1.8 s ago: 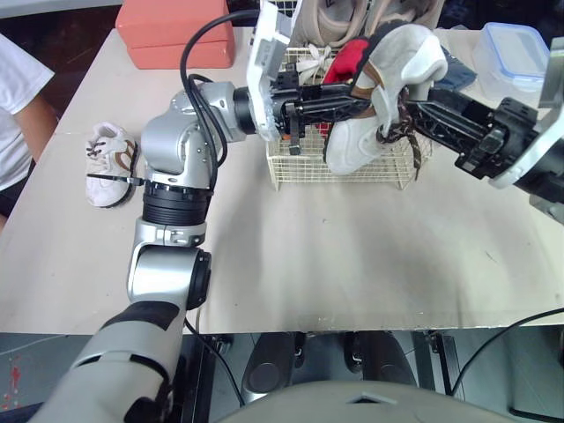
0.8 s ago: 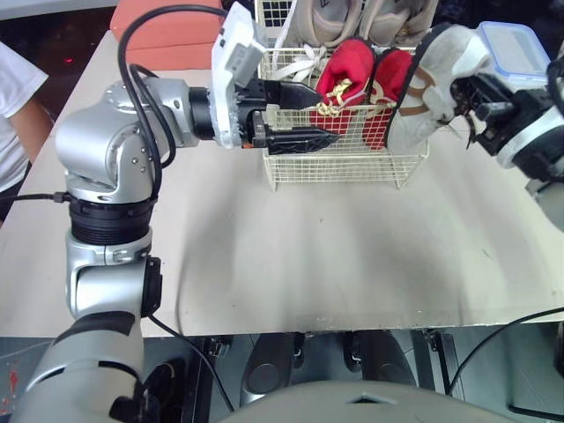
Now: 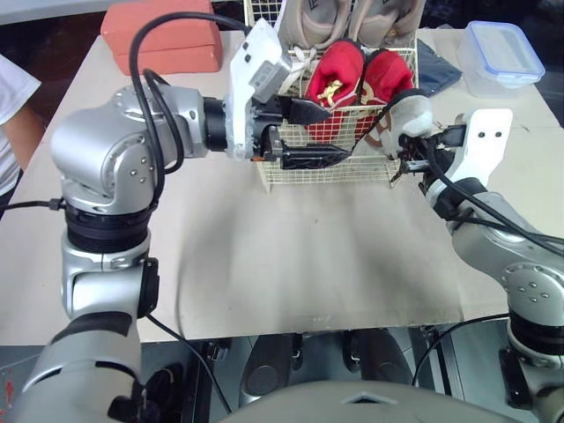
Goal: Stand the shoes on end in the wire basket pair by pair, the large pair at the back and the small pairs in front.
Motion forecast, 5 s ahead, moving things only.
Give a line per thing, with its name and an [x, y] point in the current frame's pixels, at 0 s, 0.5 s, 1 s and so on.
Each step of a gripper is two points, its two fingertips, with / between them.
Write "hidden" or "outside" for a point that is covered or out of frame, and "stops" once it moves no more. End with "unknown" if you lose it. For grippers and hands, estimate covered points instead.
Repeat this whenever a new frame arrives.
small white sneaker with brown trim: hidden hidden [108, 161] [95, 159] [100, 165] [128, 147] [196, 98] [265, 49] [314, 19] [327, 29] [339, 39]
left gripper: [352, 153]/[332, 115] [305, 134]/[283, 96] [171, 146]/[139, 135] [114, 137]/[77, 136] [103, 129]/[66, 132] [125, 137]/[89, 140] [189, 86]/[158, 88] [252, 34]/[227, 35] [299, 2]/[277, 2] [314, 10]/[290, 8] [329, 17]/[303, 13]
right gripper: [402, 141]/[418, 136] [398, 170]/[435, 145] [402, 184]/[431, 133] [403, 184]/[430, 128] [403, 191]/[429, 135] [403, 192]/[426, 137] [404, 157]/[431, 108] [405, 123]/[436, 79] [401, 93]/[433, 58] [384, 72]/[412, 52] [367, 51]/[392, 46]

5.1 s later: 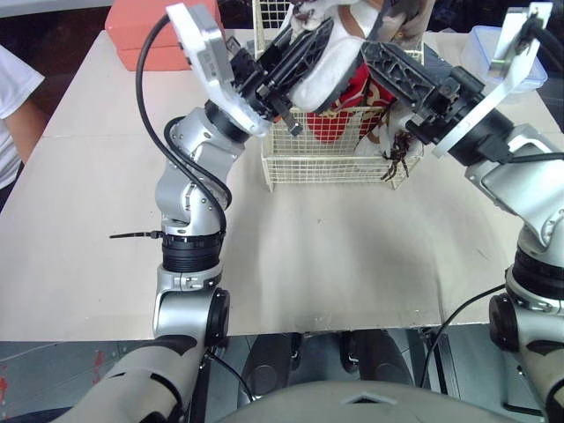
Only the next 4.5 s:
small white sneaker with brown trim: [343, 41] [365, 48] [369, 58] [365, 98] [351, 108] [331, 97] [311, 86] [301, 80] [307, 113] [318, 139]
left gripper: [333, 19]/[307, 15] [358, 45]/[330, 38] [354, 71]/[317, 44] [349, 109]/[328, 73] [336, 114]/[322, 79] [319, 97]/[305, 71] [302, 79]/[287, 62] [286, 77]/[273, 63] [290, 114]/[280, 102] [313, 148]/[296, 133]
right gripper: [362, 45]/[386, 44] [360, 47]/[388, 49] [368, 75]/[392, 71] [365, 125]/[387, 111] [377, 148]/[398, 126] [398, 153]/[422, 122] [419, 158]/[445, 119] [429, 165]/[456, 121] [437, 174]/[465, 131] [441, 178]/[472, 136]

